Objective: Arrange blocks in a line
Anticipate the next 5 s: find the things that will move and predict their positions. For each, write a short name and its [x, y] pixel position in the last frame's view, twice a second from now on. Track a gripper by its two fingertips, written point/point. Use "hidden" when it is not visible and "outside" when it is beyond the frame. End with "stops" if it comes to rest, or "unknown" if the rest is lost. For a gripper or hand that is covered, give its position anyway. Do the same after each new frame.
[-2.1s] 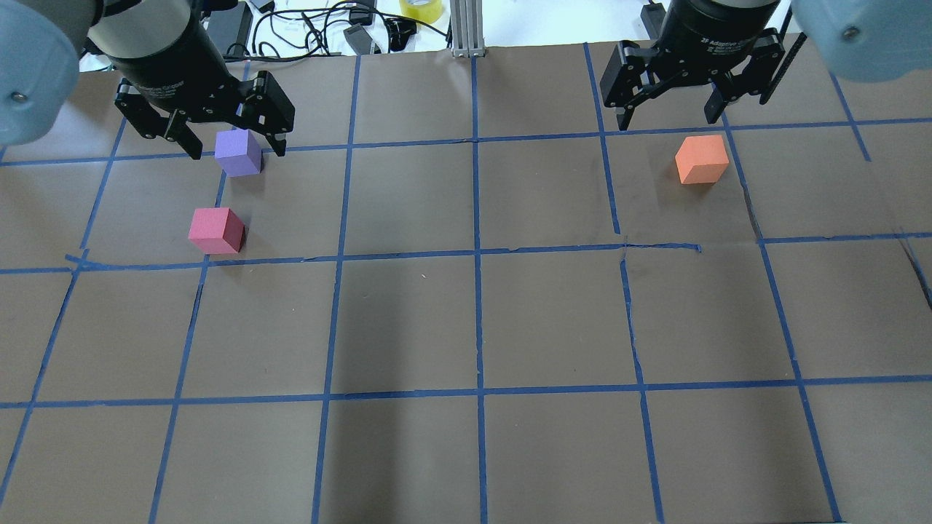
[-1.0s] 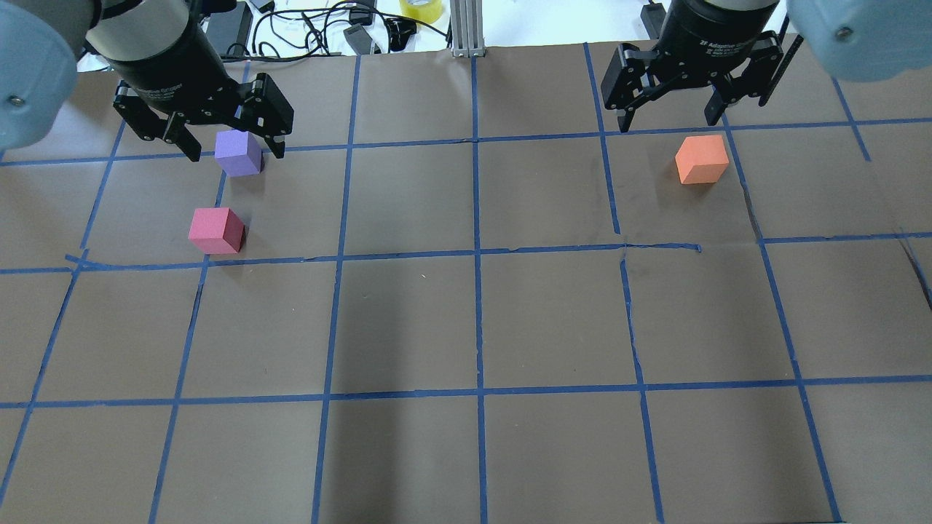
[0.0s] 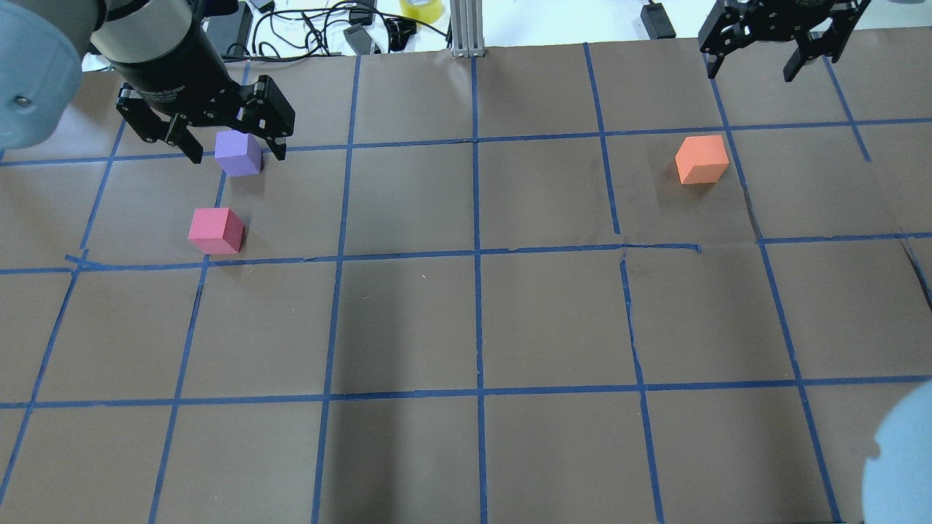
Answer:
orange block: [702, 159] [702, 159] [702, 159] [702, 159] [701, 157] [679, 145] [579, 129] [476, 144] [421, 173] [411, 182] [411, 184]
robot's right gripper: [713, 73]/[784, 76] [696, 115]/[752, 114] [683, 143]/[734, 139] [685, 152]/[733, 149] [688, 156]/[723, 154] [672, 141]/[703, 139] [563, 117]/[594, 114] [445, 142]/[474, 138] [406, 169]/[435, 166] [396, 178]/[426, 177] [395, 179]/[427, 177]

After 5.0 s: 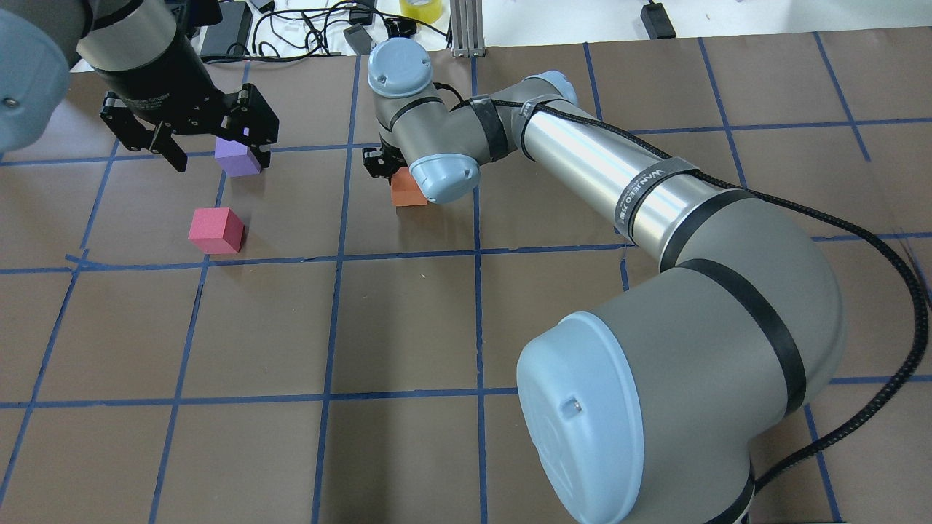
robot's left gripper: [189, 166]/[264, 161] [190, 166]/[265, 161] [191, 166]/[266, 161] [198, 161]/[271, 156] [239, 143]/[304, 138] [321, 143]/[376, 138] [386, 158]/[436, 153] [396, 162]/[444, 159] [392, 165]/[440, 163] [386, 172]/[433, 168] [393, 182]/[433, 178]
robot's right gripper: [395, 179]/[427, 177] [395, 177]/[430, 174] [416, 146]/[464, 145] [481, 105]/[535, 105] [580, 75]/[649, 78] [634, 94]/[714, 94] [637, 114]/[716, 114] stops

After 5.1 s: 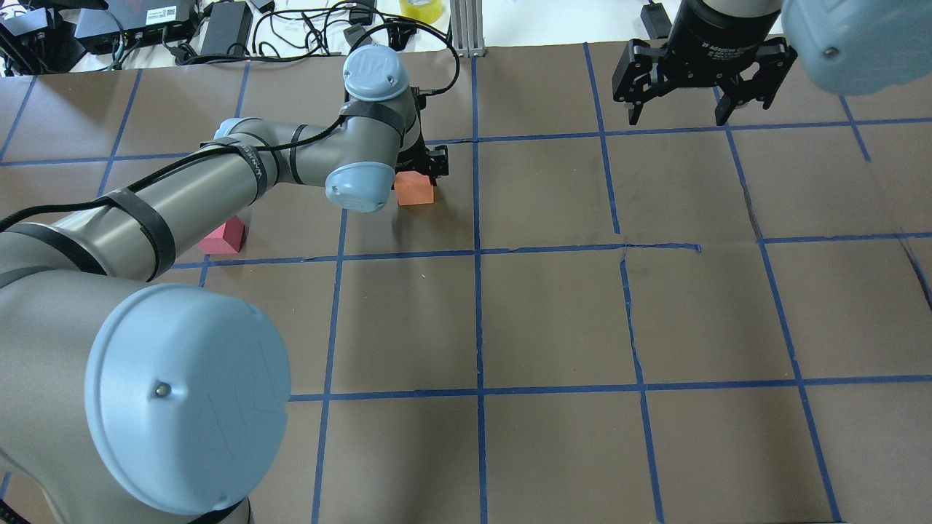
orange block: [414, 180] [358, 175] [303, 170] [248, 165] [238, 170] [229, 175] [222, 180] [222, 185] stops
robot's left gripper: [395, 182]/[431, 179] [381, 171]/[409, 171] [300, 157]/[330, 155] [238, 166]/[267, 163] [224, 175]/[253, 172] [214, 177]/[243, 176] [211, 182]/[240, 181] [213, 187]/[240, 186] [211, 189]/[244, 188] [202, 184]/[249, 182] [200, 166]/[253, 168]

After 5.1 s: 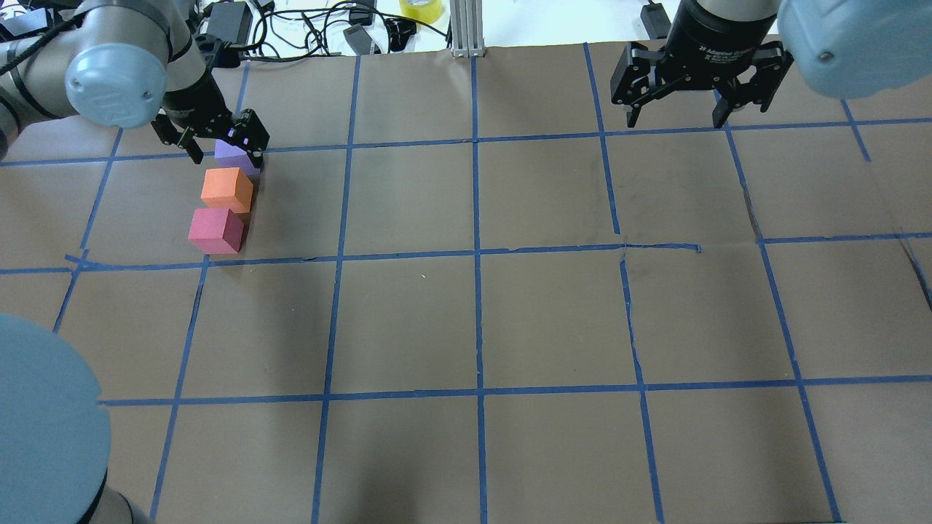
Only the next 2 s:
robot's left gripper: [204, 159]/[258, 162] [225, 139]/[292, 144] [244, 141]/[319, 147] [219, 136]/[296, 137] [206, 145]/[285, 145]

